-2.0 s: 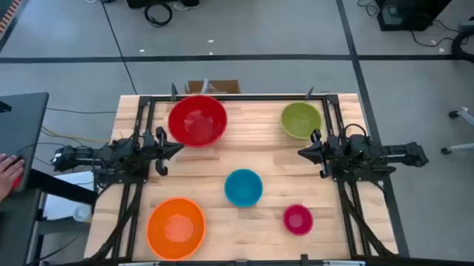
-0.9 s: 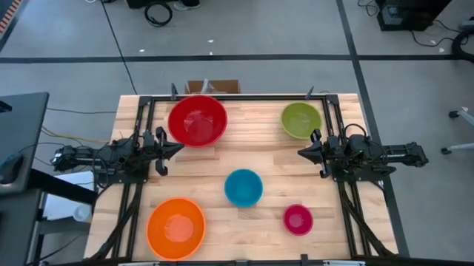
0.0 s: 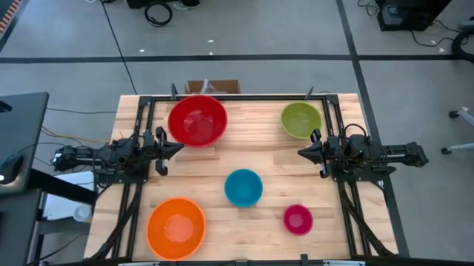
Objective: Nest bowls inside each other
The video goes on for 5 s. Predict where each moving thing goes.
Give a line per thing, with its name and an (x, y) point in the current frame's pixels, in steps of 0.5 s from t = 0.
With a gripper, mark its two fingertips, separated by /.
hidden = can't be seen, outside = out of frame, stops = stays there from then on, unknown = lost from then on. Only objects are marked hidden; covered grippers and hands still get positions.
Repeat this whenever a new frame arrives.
robot's left gripper: (184, 146)/(184, 146) (184, 146)/(184, 146) (183, 142)/(183, 142) (183, 140)/(183, 140) (188, 152)/(188, 152) (183, 156)/(184, 161) (181, 159)/(182, 164) (179, 157)/(180, 162) (171, 159)/(174, 164) (170, 164)/(172, 169) (171, 167)/(172, 172)
robot's right gripper: (298, 153)/(298, 152) (298, 153)/(298, 152) (298, 153)/(298, 152) (304, 128)/(304, 127) (312, 114)/(312, 114) (290, 130)/(290, 130) (255, 144)/(255, 144) (221, 162)/(223, 161) (199, 177)/(204, 171) (186, 188)/(189, 182) (187, 198)/(190, 191)

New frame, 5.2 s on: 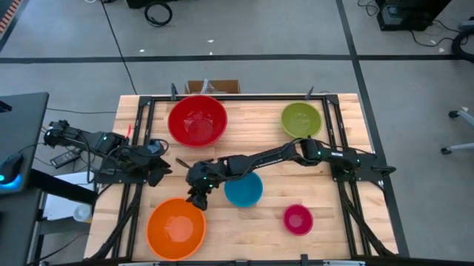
orange bowl: (176, 229) (181, 221) (185, 218) (190, 215) (194, 186) (195, 143) (197, 120) (197, 124) stops
robot's left gripper: (171, 167)/(172, 172) (170, 167)/(172, 171) (170, 167)/(172, 171) (171, 162)/(173, 167) (172, 155)/(174, 160) (169, 146)/(171, 151) (168, 139)/(171, 145) stops
robot's right gripper: (187, 202)/(188, 195) (193, 201)/(194, 194) (193, 196)/(195, 190) (200, 191)/(201, 189) (200, 173)/(201, 172) (213, 107)/(214, 106) (213, 110)/(215, 109) (216, 101)/(224, 98) (256, 112)/(264, 107) (274, 123)/(282, 119) (278, 130)/(285, 127)

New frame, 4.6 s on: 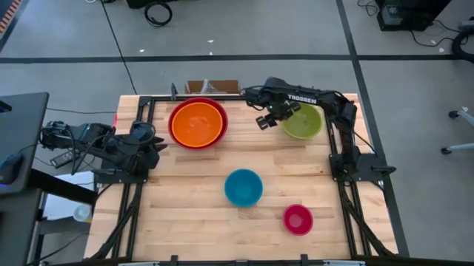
green bowl: (301, 120) (301, 120) (265, 99) (219, 103) (197, 119) (197, 125) stops
blue bowl: (244, 188) (244, 188) (244, 188) (244, 188) (244, 188) (244, 188) (244, 188) (244, 188) (244, 189) (240, 186) (219, 149)
robot's left gripper: (164, 140)/(167, 145) (164, 140)/(167, 146) (164, 136)/(167, 141) (165, 134)/(169, 139) (166, 135)/(170, 140) (169, 137)/(173, 141) (183, 141)/(187, 146) (213, 151)/(217, 155) (217, 157)/(221, 160) (214, 156)/(217, 160) (193, 137)/(196, 141)
robot's right gripper: (277, 126)/(285, 122) (279, 129)/(284, 127) (261, 116)/(262, 116) (208, 124)/(208, 123) (201, 138)/(202, 136) (204, 132)/(207, 125) (230, 127)/(236, 121) (248, 158)/(252, 153) (246, 178)/(249, 172) (246, 176)/(246, 176) (218, 131)/(218, 130)

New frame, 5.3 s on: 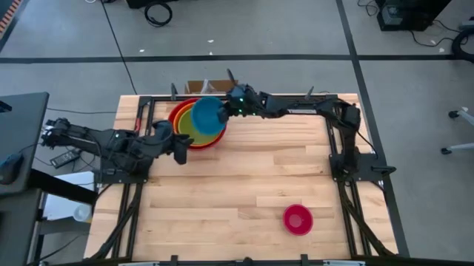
blue bowl: (209, 115) (201, 120) (201, 123) stops
small pink bowl: (298, 219) (298, 219) (298, 219) (298, 219) (298, 219) (298, 219) (298, 219) (298, 219) (290, 213) (271, 192) (252, 156)
robot's left gripper: (189, 135)/(193, 139) (189, 140)/(193, 143) (184, 143)/(189, 146) (185, 143)/(189, 145) (203, 142)/(206, 146) (223, 153)/(225, 158) (228, 160)/(231, 165) (230, 161)/(233, 166) (229, 161)/(232, 166) (229, 153)/(233, 158) (231, 143)/(235, 147)
robot's right gripper: (218, 108)/(219, 108) (210, 112)/(211, 112) (209, 111)/(213, 109) (236, 121)/(239, 118) (263, 145)/(265, 141) (283, 175)/(285, 171) (296, 207)/(299, 199) (301, 211)/(304, 202) (298, 209)/(300, 206) (280, 185)/(281, 185) (262, 149)/(263, 148)

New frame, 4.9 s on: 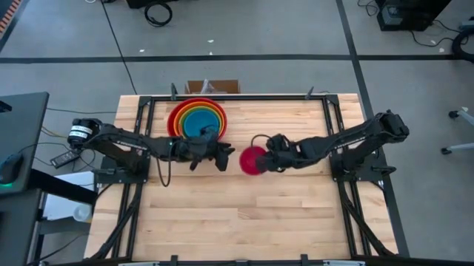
small pink bowl: (254, 160) (245, 138) (234, 131) (218, 120) (203, 123) (202, 128) stops
robot's left gripper: (231, 145)/(235, 149) (232, 134)/(236, 139) (228, 121)/(231, 123) (211, 114)/(211, 114) (195, 123)/(195, 123) (190, 118)/(196, 121) (203, 112)/(205, 115) (208, 138)/(208, 140) (186, 138)/(186, 138) (187, 145)/(187, 145) (183, 145)/(183, 145)
robot's right gripper: (263, 156)/(264, 155) (255, 133)/(256, 132) (248, 125)/(249, 124) (241, 123)/(246, 117) (243, 123)/(248, 118) (249, 126)/(254, 121) (267, 118)/(267, 115) (262, 139)/(262, 138) (284, 138)/(284, 138) (287, 138)/(287, 138) (291, 129)/(291, 128)

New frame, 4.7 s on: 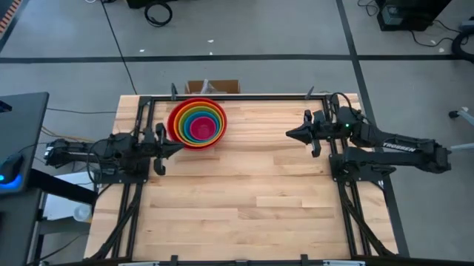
robot's left gripper: (185, 145)/(185, 145) (176, 143)/(176, 143) (182, 154)/(182, 155) (185, 155)/(185, 155) (184, 155)/(184, 155) (184, 153)/(184, 154) (184, 151)/(184, 151) (184, 153)/(184, 153) (182, 152)/(182, 152) (185, 154)/(185, 155) (185, 155)/(185, 155)
robot's right gripper: (286, 135)/(286, 135) (296, 127)/(296, 127) (293, 135)/(293, 135) (293, 139)/(293, 139) (302, 144)/(302, 144) (295, 137)/(295, 137) (293, 147)/(293, 146) (294, 153)/(293, 153) (301, 155)/(301, 155) stops

